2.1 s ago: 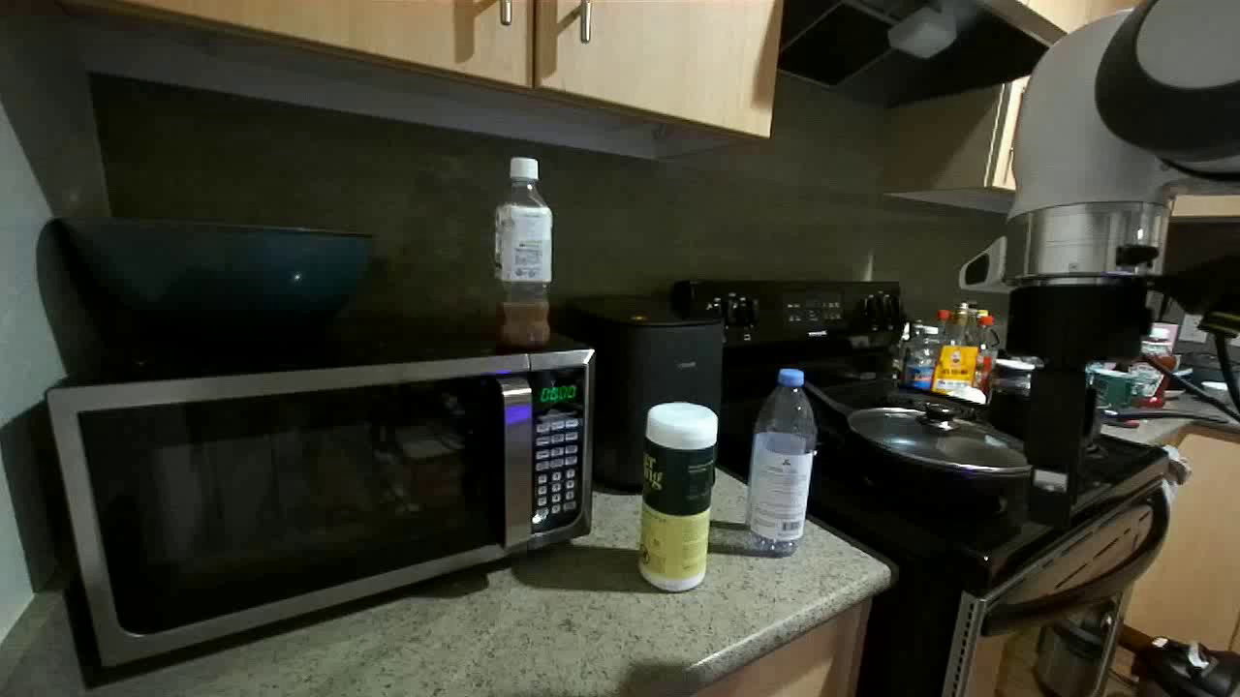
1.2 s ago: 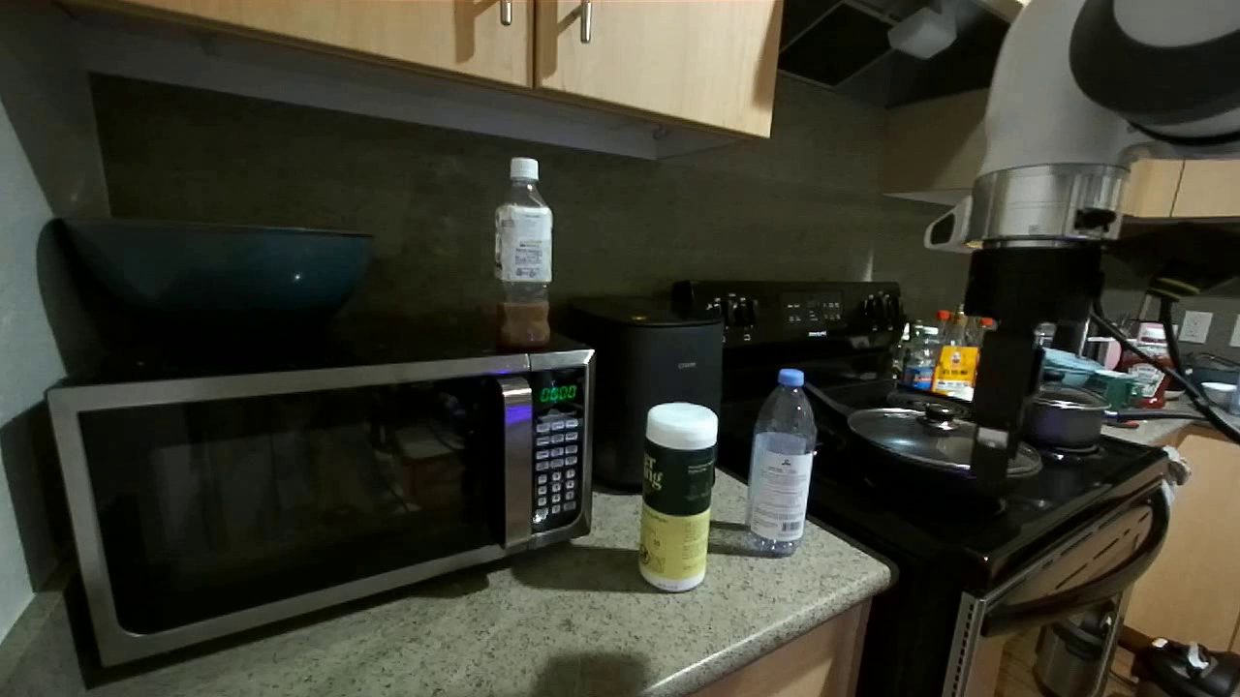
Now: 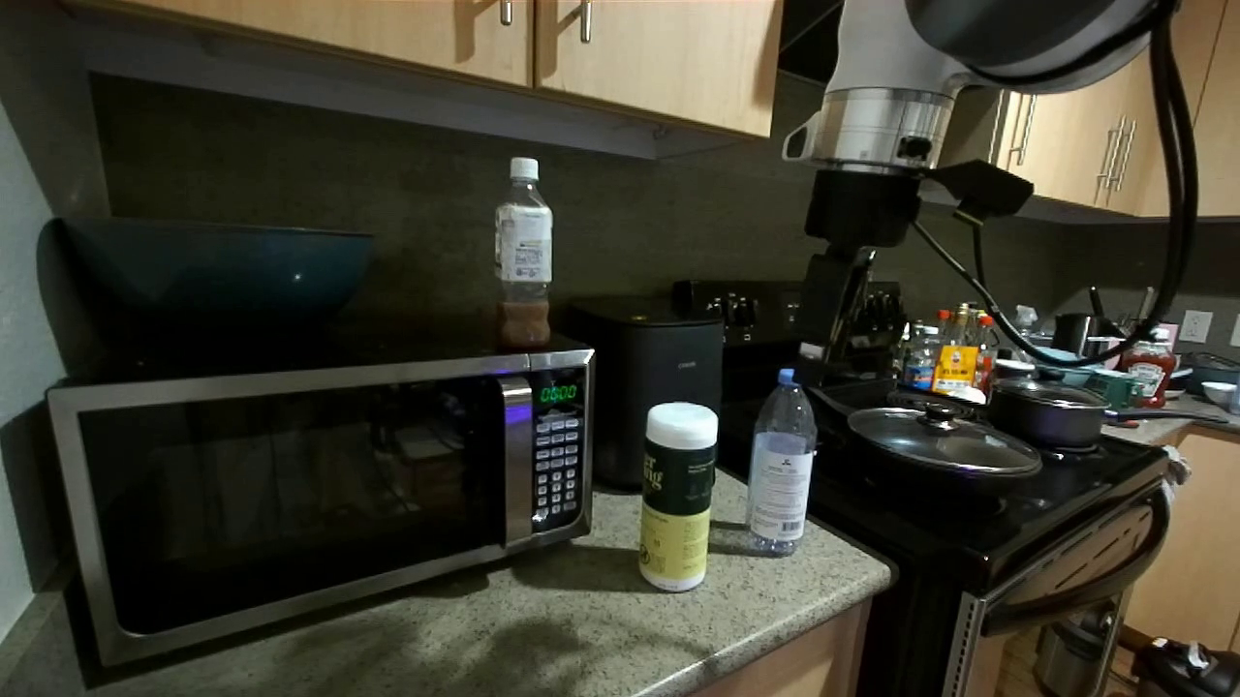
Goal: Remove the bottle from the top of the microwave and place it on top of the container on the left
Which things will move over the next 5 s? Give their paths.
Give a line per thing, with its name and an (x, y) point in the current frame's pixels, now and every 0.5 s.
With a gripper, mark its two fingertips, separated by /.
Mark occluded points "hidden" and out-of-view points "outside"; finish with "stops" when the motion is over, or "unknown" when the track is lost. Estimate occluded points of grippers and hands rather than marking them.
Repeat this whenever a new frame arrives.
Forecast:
gripper: (828, 359)/(805, 384) (731, 277)/(705, 305) (665, 247)/(638, 274) (643, 252)/(604, 265) (622, 246)/(568, 247) (582, 234)/(522, 226) (543, 234)/(481, 223) (552, 236)/(490, 227) (561, 237)/(498, 232) (563, 240)/(500, 235) (548, 247)/(498, 243)

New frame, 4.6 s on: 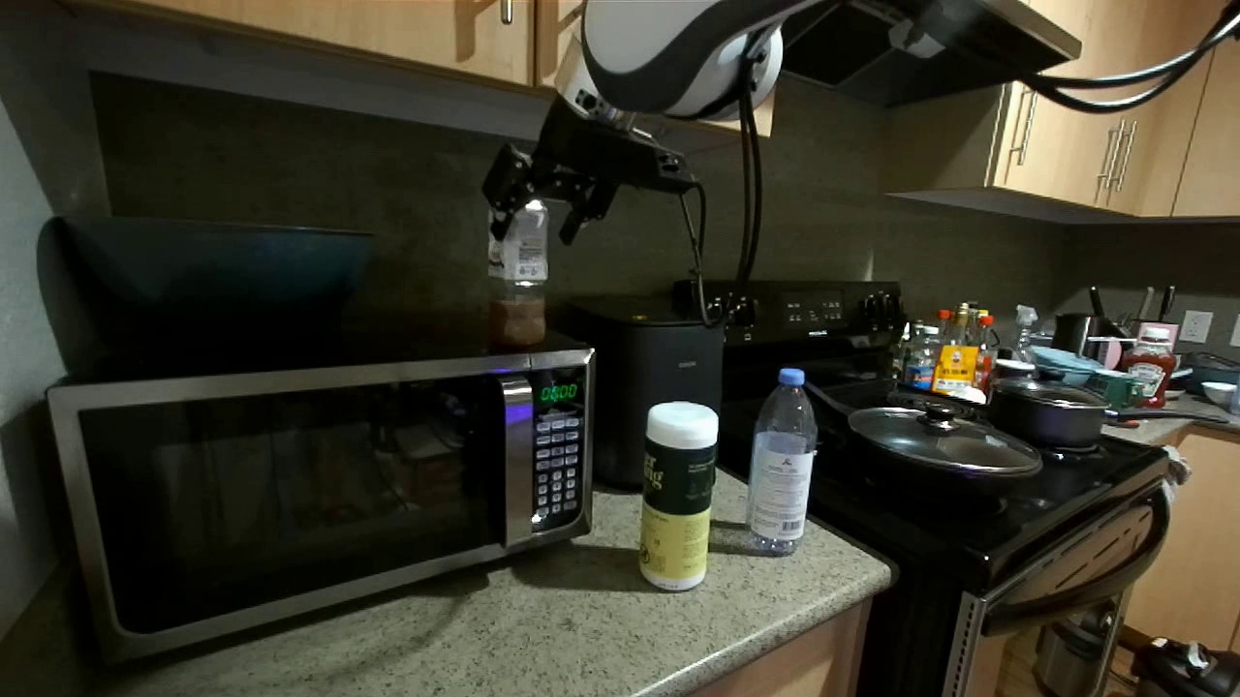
tea bottle with white cap: (517, 256) (523, 256) (541, 257) (558, 258) (556, 267) (611, 299) (667, 323) (692, 310) (688, 305) (685, 314) (682, 319)
gripper: (562, 240)/(499, 236) (544, 248)/(500, 245) (547, 249)/(511, 247) (574, 247)/(536, 238) (571, 258)/(533, 251) (630, 292)/(591, 289) (688, 329)/(646, 325) (713, 295)/(672, 294) (706, 295)/(664, 294) (704, 304)/(664, 303) (700, 315)/(660, 313)

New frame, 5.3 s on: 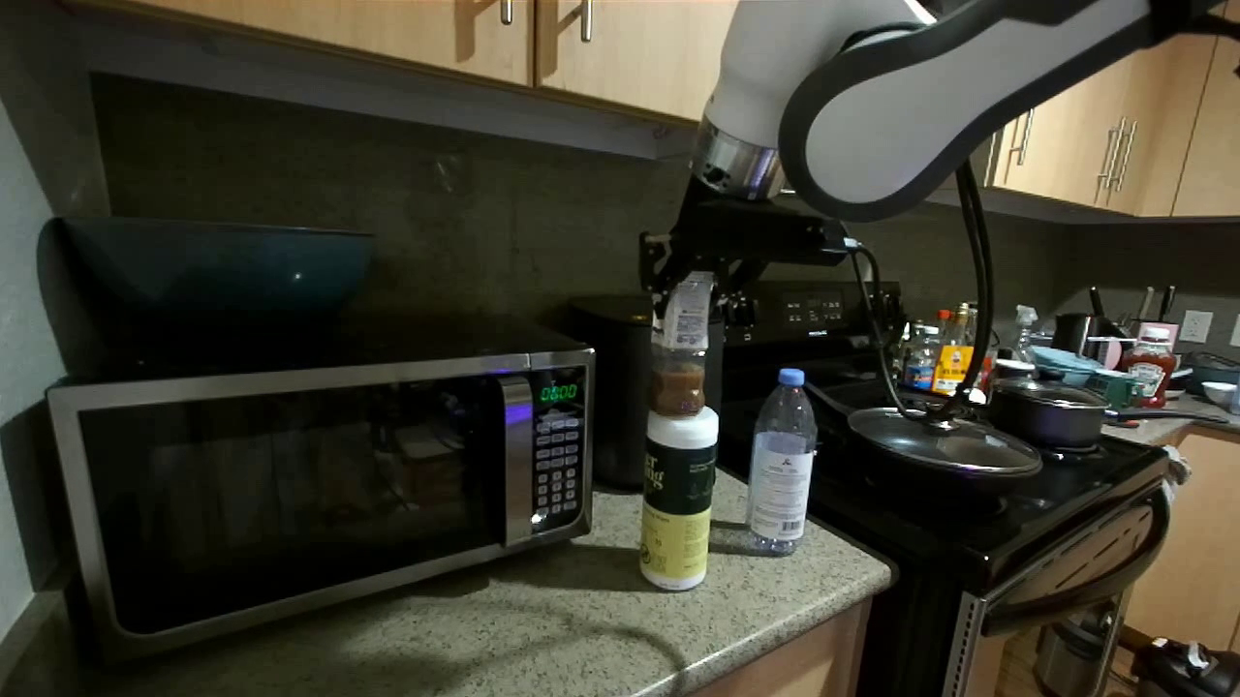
gripper: (700, 315)/(660, 313) (705, 315)/(666, 314) (712, 313)/(659, 312) (722, 309)/(652, 308) (699, 307)/(626, 303) (683, 286)/(608, 281) (681, 285)/(606, 279) (692, 304)/(615, 297) (706, 318)/(628, 313) (760, 329)/(678, 333) (819, 315)/(728, 323)

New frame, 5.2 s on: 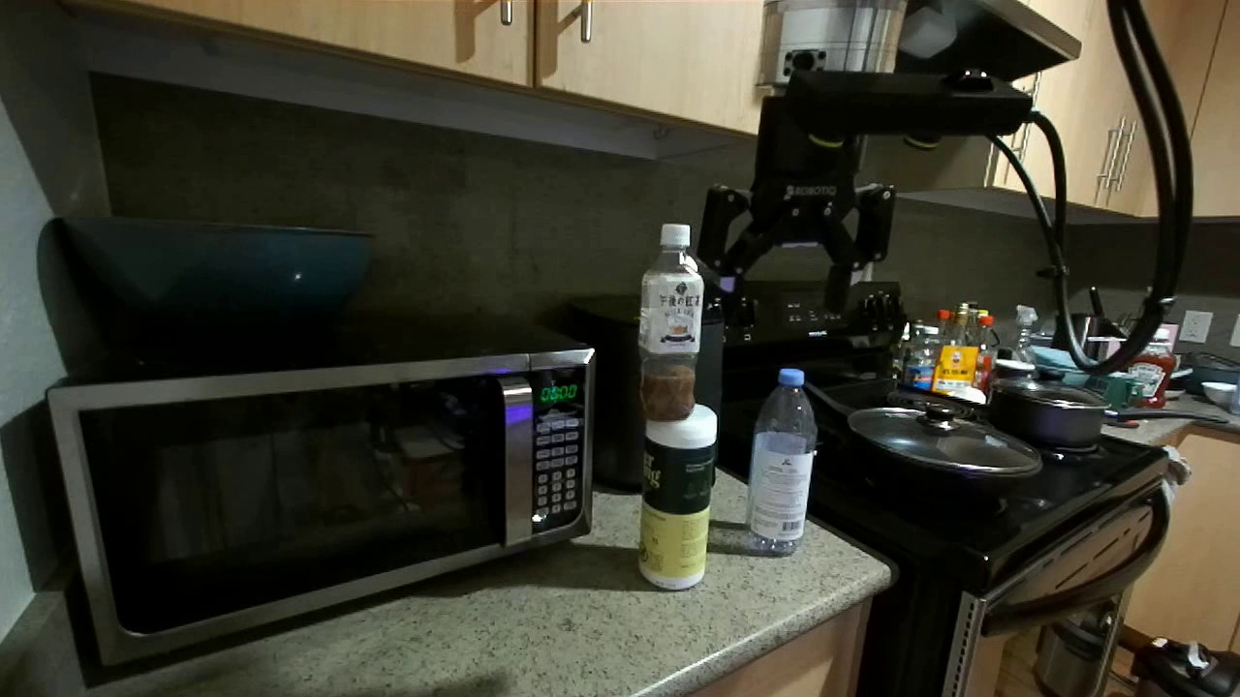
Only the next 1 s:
gripper: (829, 311)/(735, 317) (831, 311)/(737, 318) (882, 340)/(785, 351)

